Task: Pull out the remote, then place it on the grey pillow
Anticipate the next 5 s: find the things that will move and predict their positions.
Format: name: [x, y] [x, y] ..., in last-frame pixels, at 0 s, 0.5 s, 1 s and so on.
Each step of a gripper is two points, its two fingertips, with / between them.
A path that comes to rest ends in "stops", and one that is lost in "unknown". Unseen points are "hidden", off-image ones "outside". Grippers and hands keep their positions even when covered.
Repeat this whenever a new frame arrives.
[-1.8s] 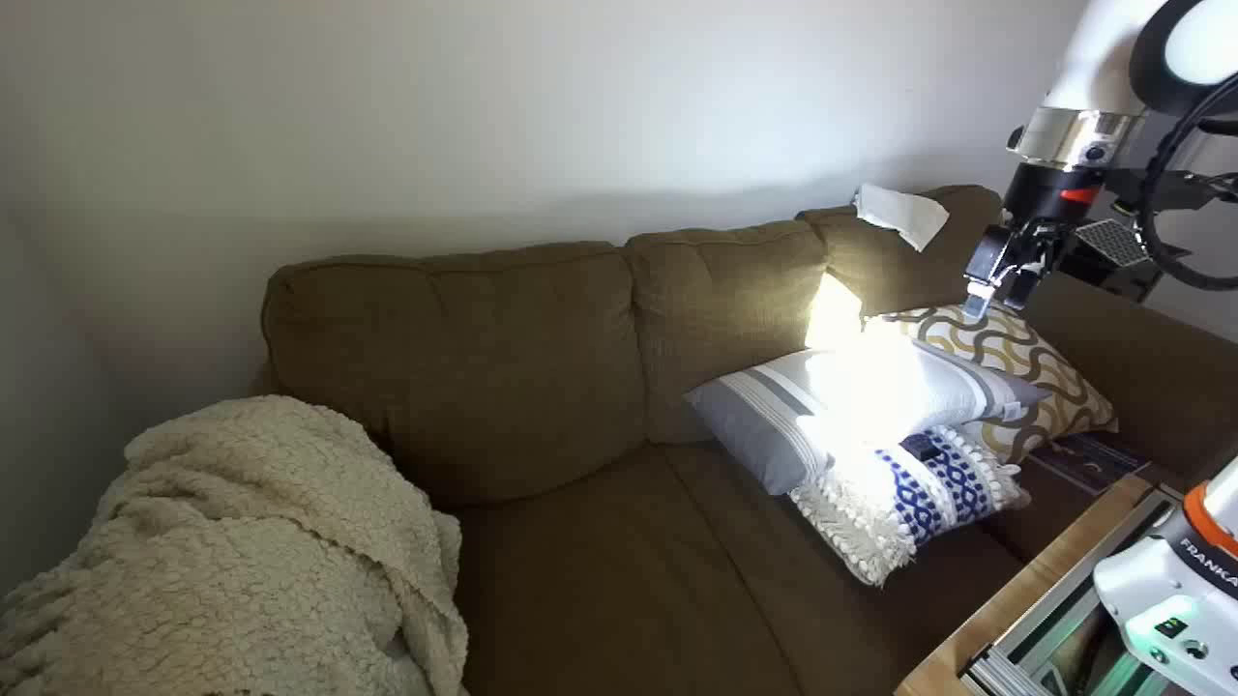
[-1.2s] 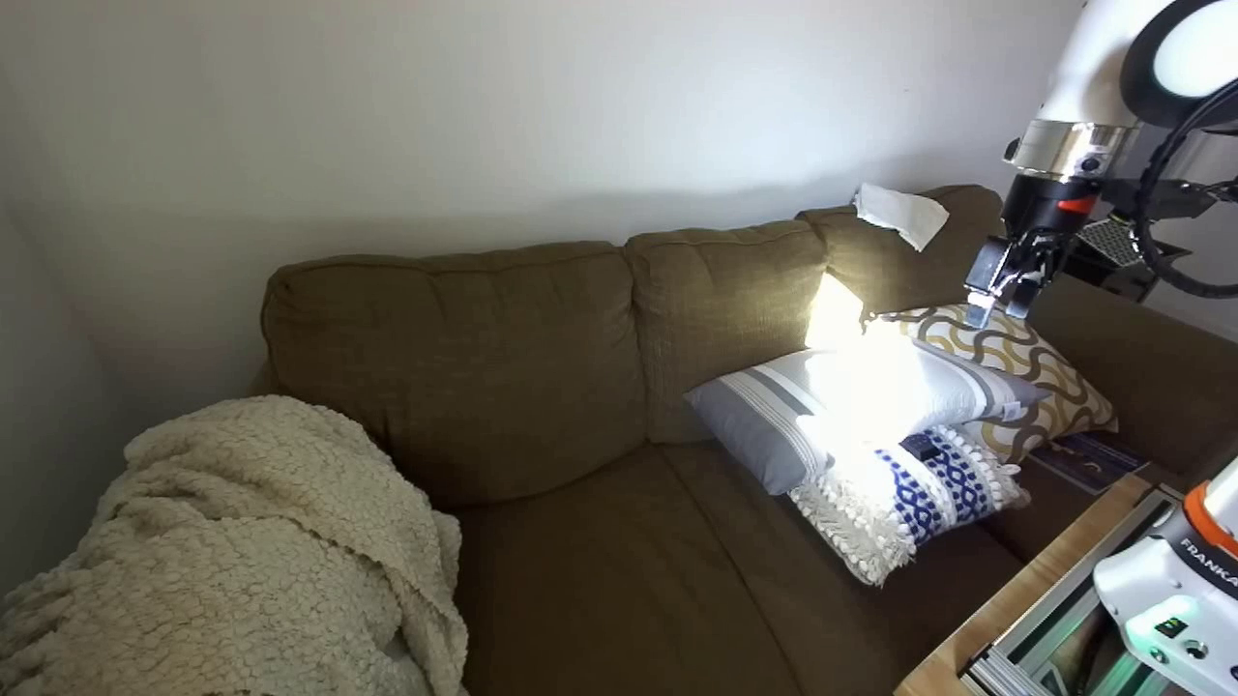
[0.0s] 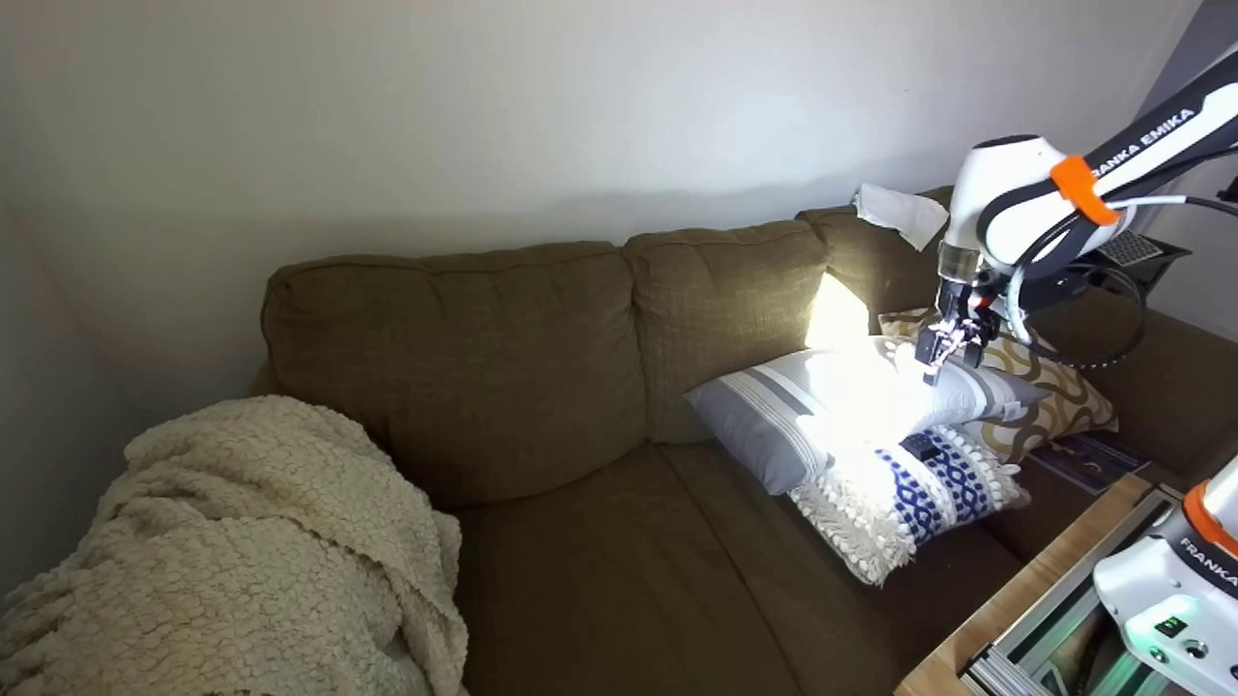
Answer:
gripper: [966, 366]/[930, 384] [973, 396]/[934, 406] [974, 398]/[935, 408] [964, 402]/[928, 416] [966, 434]/[930, 449] [962, 449]/[922, 463] [951, 460]/[911, 472] [951, 459]/[910, 472] [957, 450]/[916, 462] [948, 440]/[910, 452] [940, 437]/[904, 450]

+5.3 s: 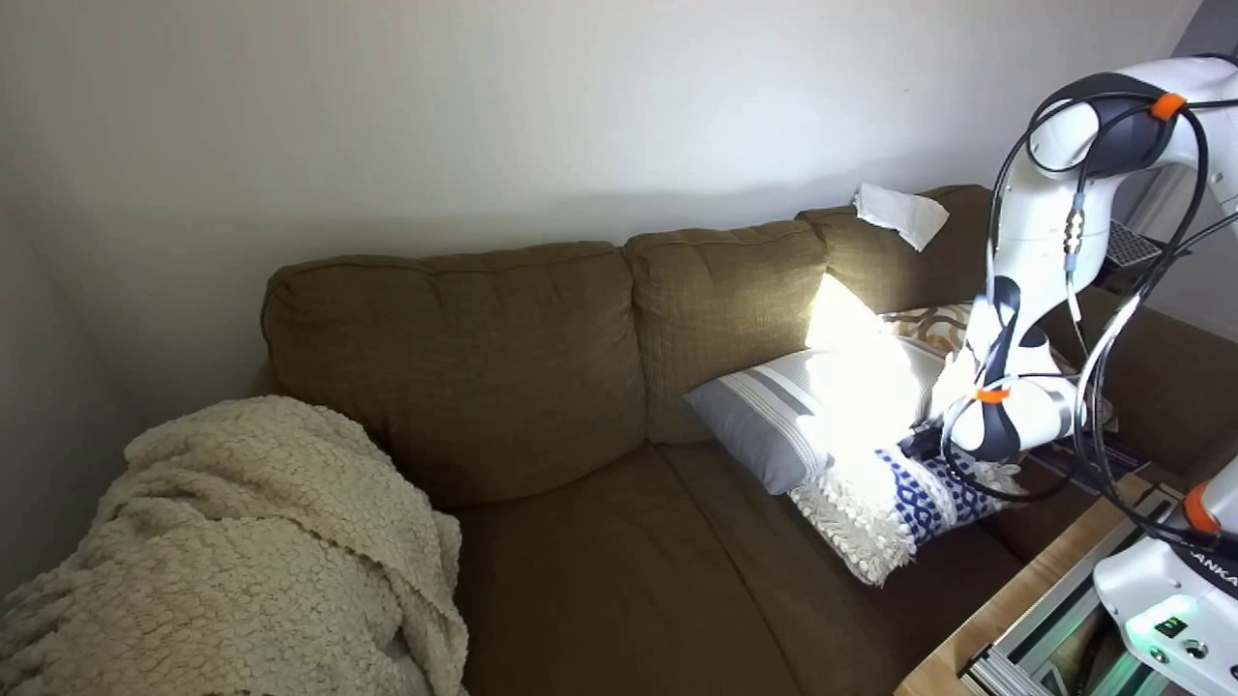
black remote: [917, 445] [913, 445] [914, 445] [917, 445] [917, 445] [917, 446] [917, 447] [917, 446] [918, 445] [926, 443] [940, 435]
gripper: [928, 443]/[903, 453] [921, 448]/[902, 455] [926, 452]/[904, 457] [932, 455]/[907, 455] [941, 465]/[914, 463] [945, 464]/[916, 460] [944, 466]/[915, 460] [946, 462]/[917, 457] [950, 466]/[920, 461] [961, 467]/[928, 463] [963, 452]/[931, 446]

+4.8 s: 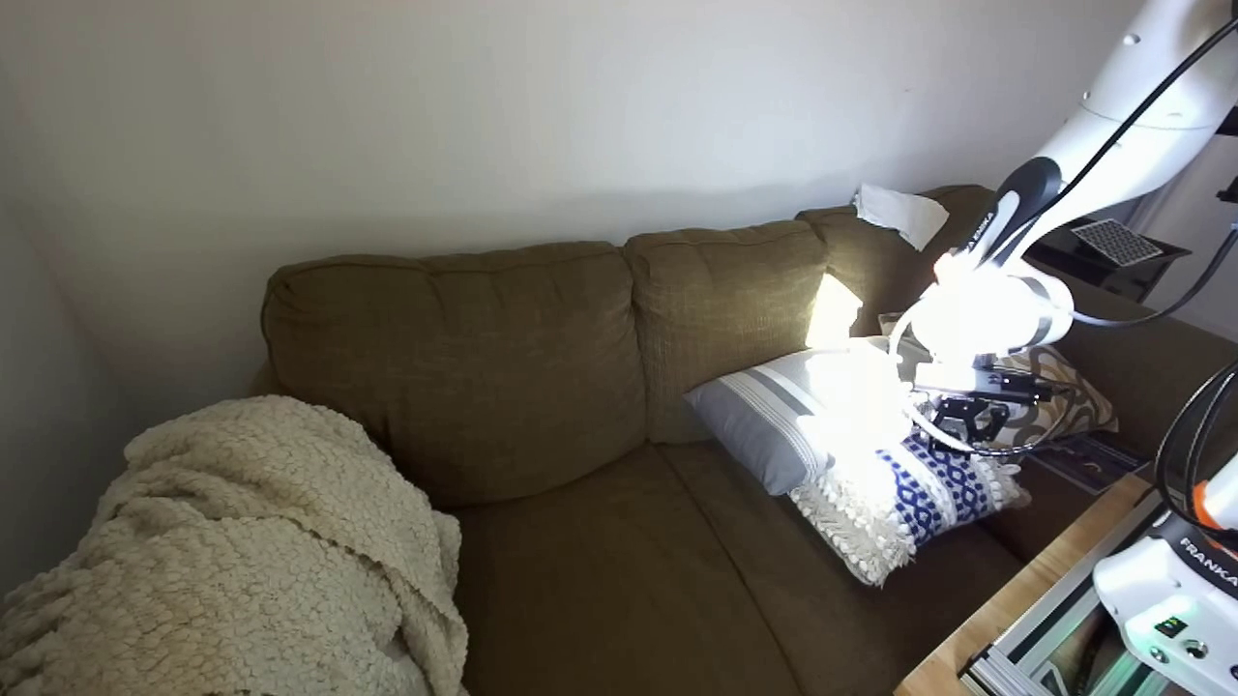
black remote: [934, 439] [949, 430] [953, 423] [947, 423] [935, 421] [922, 420] [915, 418] [909, 416] [904, 391] [914, 361] [924, 338]
gripper: [963, 458]/[930, 452] [954, 444]/[922, 438] [951, 431]/[919, 425] [943, 441]/[910, 437] [929, 438]/[896, 433] [926, 429]/[893, 423] [926, 429]/[893, 424] [915, 428]/[882, 422] [919, 408]/[887, 400] [939, 369]/[909, 360] [939, 337]/[913, 325]

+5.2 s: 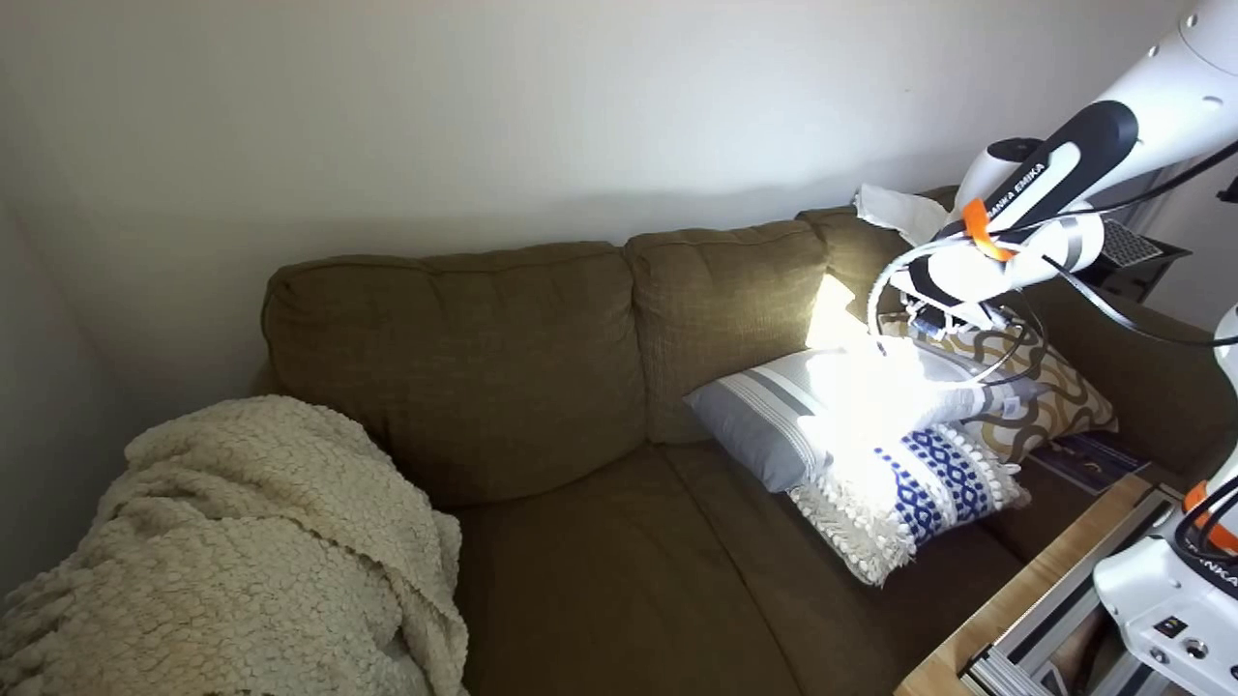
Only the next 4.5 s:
black remote: [927, 331] [920, 338] [897, 345] [873, 359] [863, 374] stops
gripper: [937, 338]/[912, 325] [935, 350]/[911, 335] [906, 352]/[884, 337] [885, 372]/[865, 356] [877, 387]/[849, 365] [882, 386]/[848, 358] [911, 368]/[875, 339] [951, 353]/[902, 337] [959, 313]/[906, 313] [968, 288]/[914, 295]

